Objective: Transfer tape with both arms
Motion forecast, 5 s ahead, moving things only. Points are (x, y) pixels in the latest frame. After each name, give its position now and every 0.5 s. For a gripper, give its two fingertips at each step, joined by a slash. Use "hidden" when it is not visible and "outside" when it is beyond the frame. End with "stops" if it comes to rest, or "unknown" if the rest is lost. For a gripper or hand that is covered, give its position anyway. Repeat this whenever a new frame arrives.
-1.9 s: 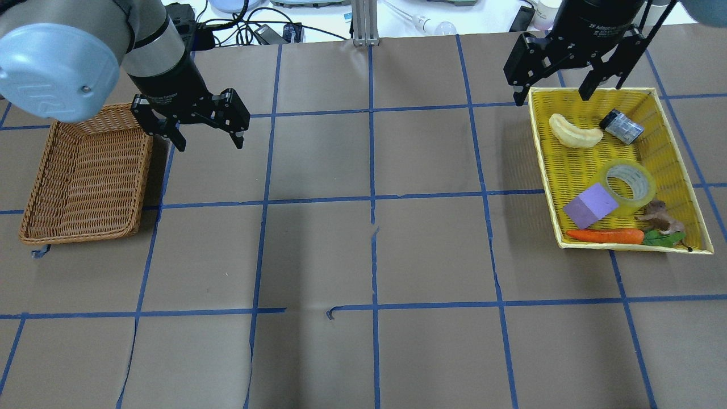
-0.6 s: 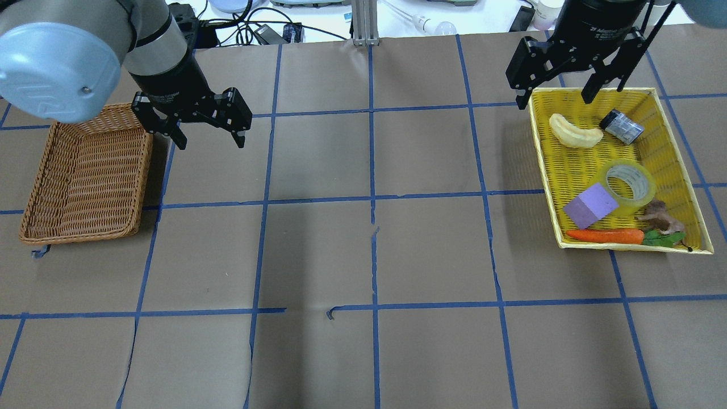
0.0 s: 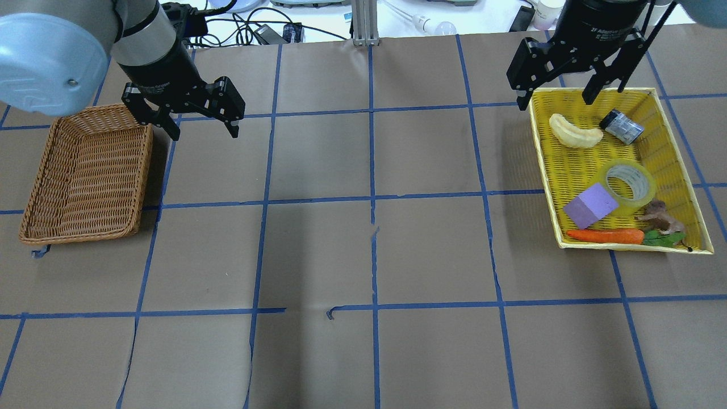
yellow tape roll: (627, 184) (627, 184) (627, 184) (627, 184) (627, 184) (627, 184) (629, 183) (632, 181) (619, 168) (565, 127) (476, 123)
robot's right gripper: (523, 105)/(584, 100) (525, 105)/(586, 100) (547, 99)/(606, 93) (614, 117)/(662, 107) (640, 144)/(672, 123) (630, 175)/(656, 153) (628, 183)/(649, 166) (637, 178)/(644, 173) (655, 147)/(662, 142) (612, 104)/(620, 99) (492, 113)/(501, 110)

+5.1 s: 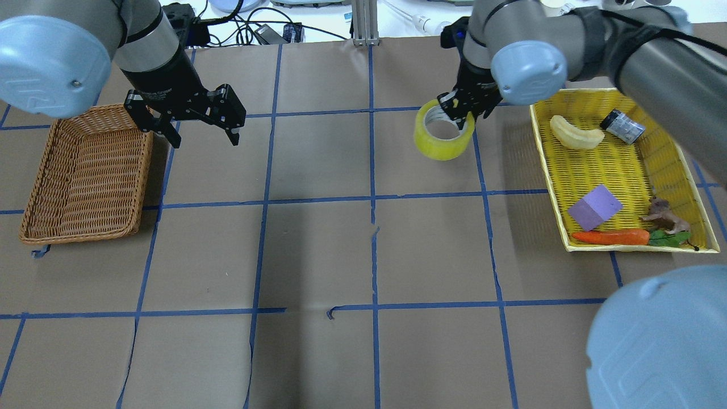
yellow tape roll: (443, 130) (379, 173) (369, 159) (371, 146) (374, 144) (380, 144) stops
robot's left gripper: (180, 144)/(234, 140) (180, 144)/(234, 141) (180, 144)/(234, 142) (181, 144)/(234, 143) (181, 145)/(234, 144) (180, 143)/(234, 141) (182, 138)/(236, 136) (199, 128)/(251, 124) (267, 114)/(315, 110) (316, 121)/(358, 119) (331, 117)/(368, 115)
robot's right gripper: (462, 125)/(471, 122) (393, 173)/(402, 171) (386, 154)/(395, 152) (390, 141)/(399, 139) (392, 142)/(404, 141) (380, 120)/(418, 116) (428, 103)/(477, 100) (484, 129)/(542, 125) (490, 126)/(550, 122) stops

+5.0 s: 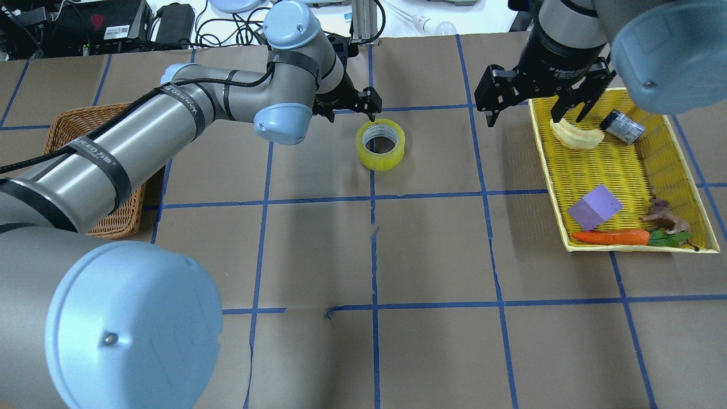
yellow tape roll: (381, 144) (381, 144) (377, 144) (341, 137) (266, 131) (183, 145) (100, 160) (85, 177) stops
robot's left gripper: (331, 117)/(368, 115) (334, 138)/(368, 137) (339, 143)/(363, 143) (333, 140)/(341, 140) (239, 122)/(248, 123) (134, 125)/(144, 126) (51, 156)/(60, 157) (54, 168)/(65, 169) (42, 152)/(80, 157) (89, 126)/(131, 127) (160, 123)/(209, 119)

